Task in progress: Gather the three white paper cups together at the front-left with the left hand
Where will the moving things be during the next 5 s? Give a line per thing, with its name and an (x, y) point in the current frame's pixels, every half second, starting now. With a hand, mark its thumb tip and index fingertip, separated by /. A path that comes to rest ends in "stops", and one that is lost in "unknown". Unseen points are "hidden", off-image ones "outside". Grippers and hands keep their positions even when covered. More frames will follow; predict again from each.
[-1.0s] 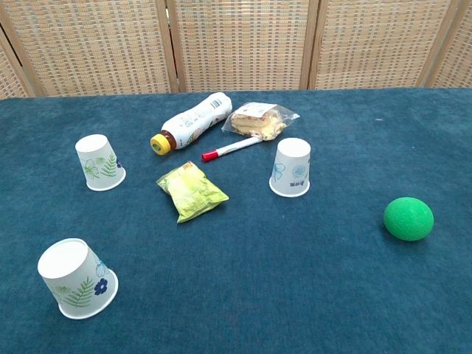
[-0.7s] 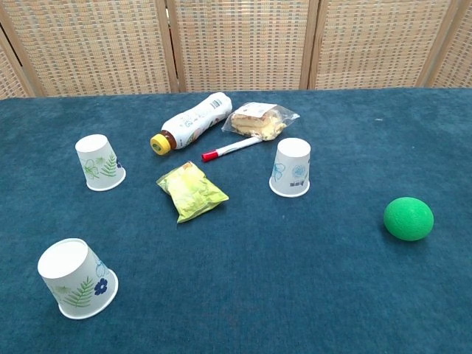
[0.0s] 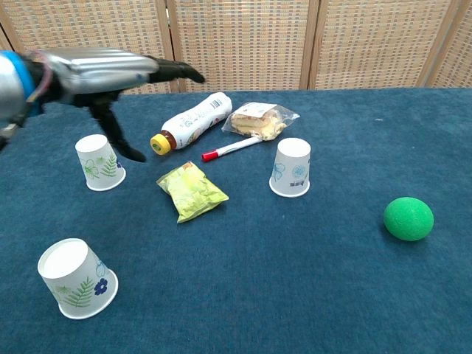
white paper cup with blue dandelion print: (291, 167) (291, 167) (282, 175) (256, 175) (183, 201) (153, 257) (147, 279) (144, 285) stops
left robot hand: (144, 160)/(204, 81) (259, 173)/(312, 115) (265, 178)/(291, 146) (236, 179)/(263, 144) (156, 204)/(198, 166) (125, 257)/(170, 224) (118, 273)/(192, 235) (112, 196)/(199, 128) (72, 150)/(126, 95) (85, 171)/(118, 139) (86, 163)/(103, 140)

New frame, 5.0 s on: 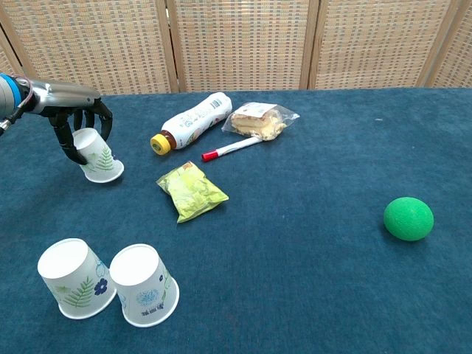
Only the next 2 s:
white paper cup with green fern print: (96, 156) (86, 165) (67, 213) (73, 229) (84, 233)
left robot hand: (86, 163)/(103, 140) (65, 173)/(100, 145) (34, 224)/(88, 190) (41, 241)/(95, 208) (45, 221)/(167, 136)

